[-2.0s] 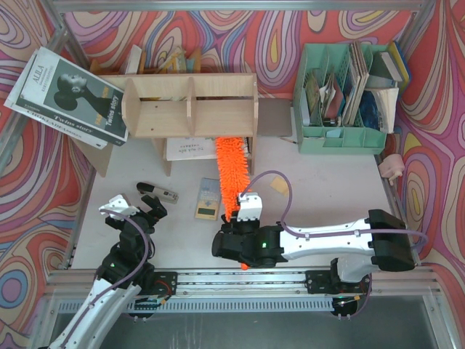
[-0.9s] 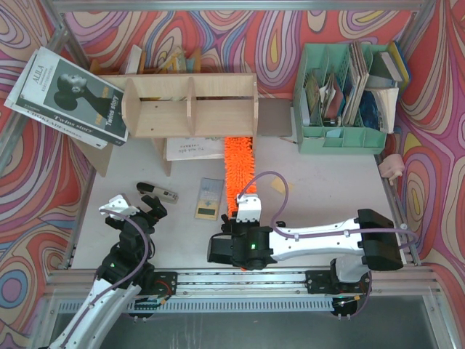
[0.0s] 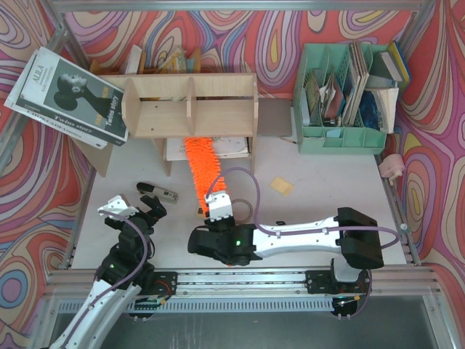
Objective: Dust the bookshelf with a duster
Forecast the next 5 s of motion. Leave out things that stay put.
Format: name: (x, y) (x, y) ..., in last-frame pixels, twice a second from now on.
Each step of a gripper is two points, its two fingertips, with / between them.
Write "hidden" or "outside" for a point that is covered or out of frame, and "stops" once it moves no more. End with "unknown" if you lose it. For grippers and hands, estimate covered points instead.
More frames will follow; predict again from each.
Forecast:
orange fluffy duster: (210, 189) (229, 190) (210, 198) (212, 198) (217, 197) (227, 198) (226, 193) (222, 198) (226, 203) (231, 207) (233, 204)
robot's right gripper: (216, 223)/(223, 221) (234, 227)/(241, 225) (214, 237)/(220, 234) (253, 231)/(260, 230) (246, 235)/(252, 231) (258, 231)/(263, 225) (270, 218)/(273, 211) (264, 220)/(267, 212) (262, 225)/(265, 218) (265, 225)/(267, 219) (267, 224)/(269, 217)

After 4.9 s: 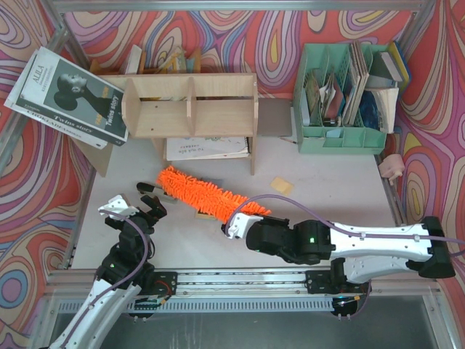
orange fluffy duster: (233, 207) (233, 184) (252, 189) (269, 185) (252, 205) (245, 215) (240, 203) (235, 190) (239, 189) (235, 196) (222, 209)
robot's left gripper: (134, 209)/(156, 197) (134, 209)/(156, 197) (134, 209)/(157, 197) (134, 209)/(157, 197) (134, 209)/(157, 197) (134, 209)/(157, 197) (137, 206)/(159, 193) (159, 178)/(182, 168) (163, 182)/(189, 179) (150, 183)/(176, 179) (140, 187)/(165, 178)
robot's right gripper: (266, 226)/(268, 219) (273, 208)/(277, 201) (293, 211)/(296, 205) (304, 209)/(308, 201) (291, 223)/(293, 216) (279, 232)/(281, 225) (272, 223)/(276, 217) (266, 219)/(270, 213) (260, 221)/(266, 217) (252, 228)/(258, 225) (228, 241)/(235, 239)

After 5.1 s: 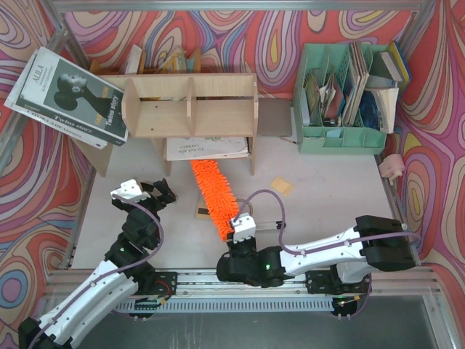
orange fluffy duster: (224, 209) (217, 212) (232, 211) (238, 212) (244, 214) (248, 211) (247, 206) (248, 210) (248, 208) (248, 216) (234, 217)
robot's right gripper: (230, 242)/(236, 240) (224, 246)/(230, 243) (233, 242)/(240, 242) (221, 247)/(227, 244) (245, 240)/(251, 240) (246, 239)/(253, 240) (244, 239)/(251, 240) (245, 240)/(252, 242) (246, 242)/(253, 243) (245, 243)/(251, 244) (237, 247)/(243, 246)

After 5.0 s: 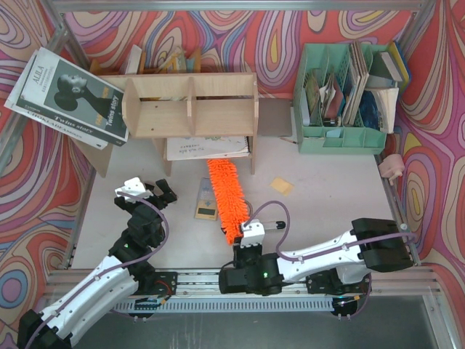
orange fluffy duster: (233, 217) (211, 214) (205, 210) (205, 210) (207, 213) (207, 210) (208, 208) (208, 205) (203, 201) (203, 196) (202, 196)
robot's right gripper: (236, 246)/(242, 245) (216, 249)/(222, 246) (215, 245)/(221, 243) (219, 248)/(225, 245) (221, 250)/(227, 247) (220, 249)/(226, 246) (220, 247)/(226, 244) (217, 237)/(223, 234) (217, 237)/(223, 235) (213, 230)/(219, 227) (214, 231)/(220, 228)

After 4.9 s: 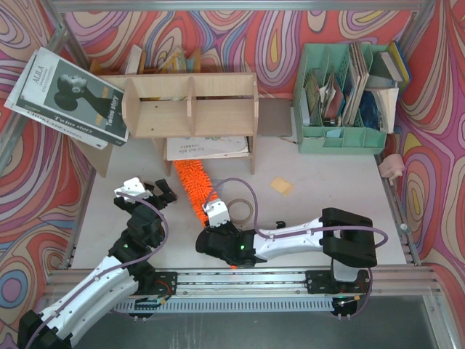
orange fluffy duster: (202, 196) (202, 193) (201, 193) (205, 204) (210, 220) (200, 230) (178, 224) (172, 212) (168, 207) (164, 203) (155, 200)
robot's left gripper: (139, 188)/(164, 179) (139, 188)/(164, 179) (139, 188)/(164, 179) (139, 188)/(164, 179) (136, 190)/(160, 179) (124, 197)/(146, 180) (120, 201)/(141, 183) (121, 199)/(141, 181) (115, 202)/(135, 183) (103, 185)/(126, 165) (80, 199)/(109, 183)
robot's right gripper: (214, 232)/(220, 229) (213, 227)/(219, 224) (212, 229)/(218, 226) (217, 236)/(222, 232) (228, 254)/(233, 249) (227, 263)/(232, 257) (202, 260)/(208, 255) (191, 245)/(197, 241) (191, 238)/(197, 234) (187, 235)/(192, 231) (173, 235)/(179, 230)

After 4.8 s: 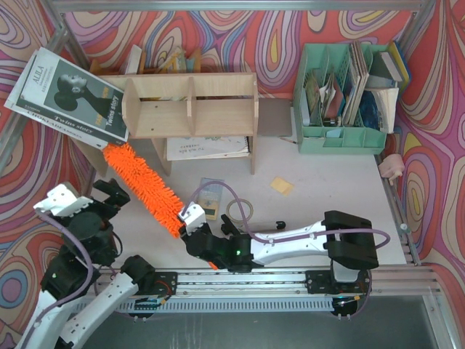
orange fluffy duster: (161, 200) (143, 199) (158, 191) (142, 195) (162, 194) (165, 196) (165, 197) (163, 197) (163, 201) (161, 207) (160, 212)
robot's left gripper: (87, 197)/(113, 179) (74, 205)/(102, 189) (75, 204)/(103, 188) (78, 208)/(104, 191) (78, 210)/(104, 192) stops
robot's right gripper: (182, 236)/(187, 231) (164, 236)/(169, 231) (176, 223)/(182, 219) (160, 230)/(166, 226) (183, 224)/(189, 220) (162, 236)/(168, 232) (179, 228)/(186, 224) (171, 230)/(177, 228) (168, 234)/(175, 232) (160, 242)/(168, 240) (162, 246)/(169, 244)

